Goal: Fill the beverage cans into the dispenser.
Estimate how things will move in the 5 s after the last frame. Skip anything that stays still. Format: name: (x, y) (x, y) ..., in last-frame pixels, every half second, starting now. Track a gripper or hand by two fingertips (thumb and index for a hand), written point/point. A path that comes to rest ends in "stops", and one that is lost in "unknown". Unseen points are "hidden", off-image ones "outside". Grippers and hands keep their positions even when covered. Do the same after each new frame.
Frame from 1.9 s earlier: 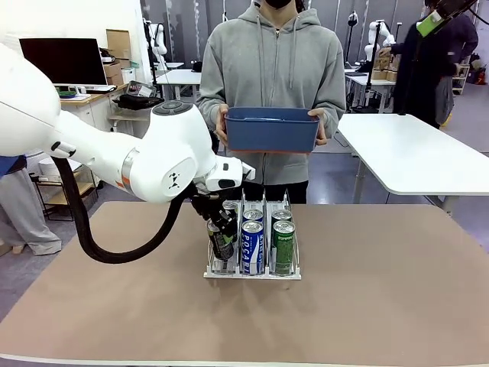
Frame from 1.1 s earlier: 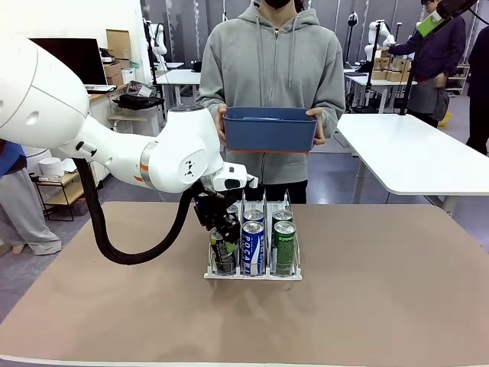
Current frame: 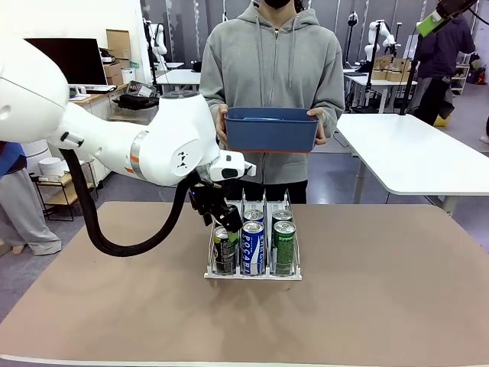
hand on the left: (225, 112)/(226, 138) (223, 110)/(224, 138) (223, 109)/(224, 136) (223, 108)/(224, 135) (223, 108)/(224, 135) (224, 108)/(225, 135) (224, 109)/(225, 136) (224, 109)/(223, 135) (230, 106)/(219, 128) (248, 108)/(240, 121) (257, 109)/(251, 117)
robot's left gripper: (233, 239)/(211, 224) (230, 234)/(207, 216) (231, 235)/(208, 218) (231, 235)/(208, 218) (231, 235)/(208, 218) (231, 235)/(208, 218) (215, 199)/(195, 184) (160, 132)/(150, 117) (137, 59)/(129, 51) (146, 40)/(138, 33) (144, 38)/(135, 31)

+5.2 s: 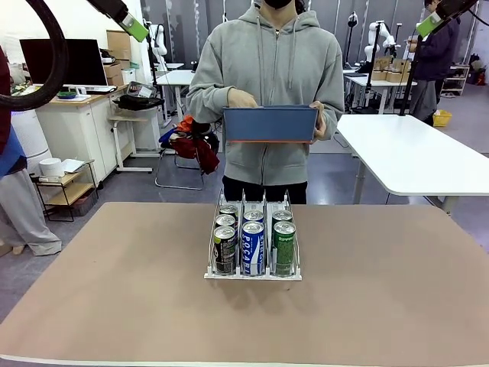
blue Pocari Sweat can: hidden (255, 78) (173, 72) (164, 89) (172, 92) (180, 90) (186, 88) (186, 88) (182, 88) (180, 87) (179, 86)
blue plastic bin: (270, 124) (274, 125) (280, 116) (274, 116) (273, 122) (277, 126) (277, 130) stops
hand on the left: (255, 109)/(249, 117) (251, 76)/(262, 83) (189, 67)/(164, 83) (180, 87)/(155, 101) (189, 92)/(163, 102) (197, 90)/(171, 101) (203, 88)/(178, 100) (203, 88)/(179, 101) (200, 88)/(174, 100) (197, 87)/(172, 99) (195, 86)/(171, 99)
hand on the right: (310, 106)/(315, 131) (314, 109)/(319, 135) (321, 97)/(329, 126) (313, 99)/(320, 128) (311, 106)/(319, 132) (316, 108)/(324, 133) (316, 112)/(324, 137) (317, 112)/(325, 138) stops
robot's left gripper: (144, 38)/(136, 31) (144, 38)/(136, 31) (144, 38)/(136, 31) (144, 38)/(136, 31) (144, 38)/(136, 31) (144, 38)/(136, 31) (144, 38)/(136, 31) (148, 38)/(137, 30) (165, 48)/(150, 37) (175, 57)/(159, 46) (179, 67)/(162, 56)

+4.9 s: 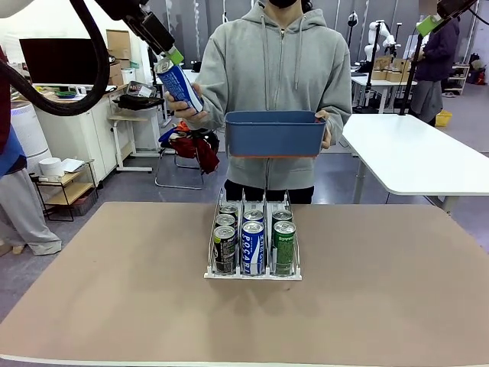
robot's left gripper: (179, 64)/(163, 53) (177, 79)/(161, 67) (179, 84)/(162, 72) (180, 87)/(163, 75) (182, 85)/(164, 73) (183, 85)/(165, 73) (181, 85)/(170, 78) stops

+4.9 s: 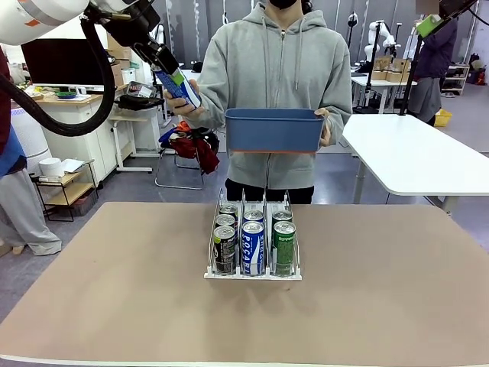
blue Pocari Sweat can: (177, 85) (177, 87) (177, 87) (177, 87) (177, 87) (177, 87) (177, 87) (186, 102) (202, 127) (217, 151) (226, 164)
hand on the left: (193, 83)/(170, 97) (199, 75)/(163, 109) (213, 98)/(216, 133) (223, 100)/(220, 131) (225, 102)/(221, 132) (226, 103)/(222, 132) (226, 103)/(221, 132) (226, 103)/(222, 132) (228, 103)/(224, 131) stops
hand on the right: (315, 112)/(322, 138) (315, 107)/(322, 135) (310, 104)/(319, 133) (310, 102)/(317, 131) (310, 104)/(317, 132) (310, 106)/(317, 132) (309, 106)/(315, 132) (310, 106)/(316, 133) (311, 107)/(317, 133) stops
robot's left gripper: (181, 82)/(169, 75) (181, 82)/(169, 75) (181, 82)/(169, 75) (181, 82)/(169, 75) (181, 82)/(169, 76) (181, 82)/(169, 76) (181, 82)/(169, 76) (180, 90)/(168, 83) (189, 104)/(176, 96) (224, 152)/(212, 139) (237, 169)/(225, 156)

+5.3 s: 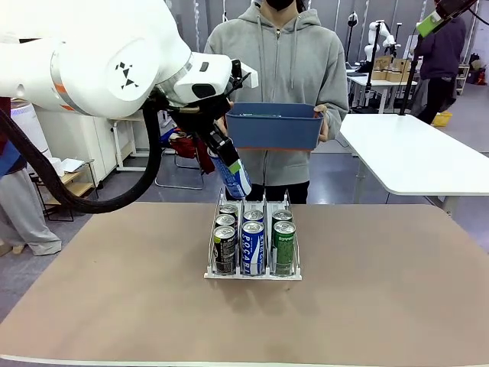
blue Pocari Sweat can: (231, 171) (238, 198) (246, 225) (250, 241) (249, 242) (249, 243) (248, 240) (247, 241) (246, 245) stops
blue Pocari Sweat can: (253, 248) (253, 248) (253, 248) (253, 248) (253, 240) (253, 231) (253, 227) (252, 227) (253, 231) (254, 234) (255, 235)
robot's left gripper: (236, 170)/(225, 157) (257, 205)/(243, 189) (255, 242)/(244, 223) (261, 246)/(250, 228) (256, 239)/(245, 222) (257, 241)/(246, 224) (254, 242)/(243, 226) (252, 244)/(241, 229) (254, 247)/(242, 233) (255, 248)/(243, 234) (257, 250)/(246, 237)

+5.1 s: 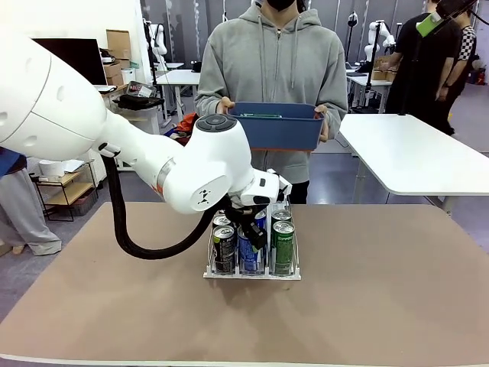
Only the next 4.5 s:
hand on the right: (315, 110)/(321, 135) (315, 111)/(321, 136) (316, 111)/(321, 136) (316, 111)/(321, 136) (315, 111)/(321, 136) (315, 110)/(321, 136) (315, 110)/(321, 135) (310, 102)/(312, 121) (305, 93)/(304, 106) (300, 85)/(295, 91)
robot's left gripper: (258, 251)/(245, 236) (259, 251)/(240, 228) (256, 236)/(236, 211) (256, 236)/(235, 211) (256, 237)/(236, 211) (256, 237)/(236, 211) (256, 222)/(234, 197) (186, 148)/(169, 124) (152, 70)/(133, 49) (152, 45)/(129, 25)

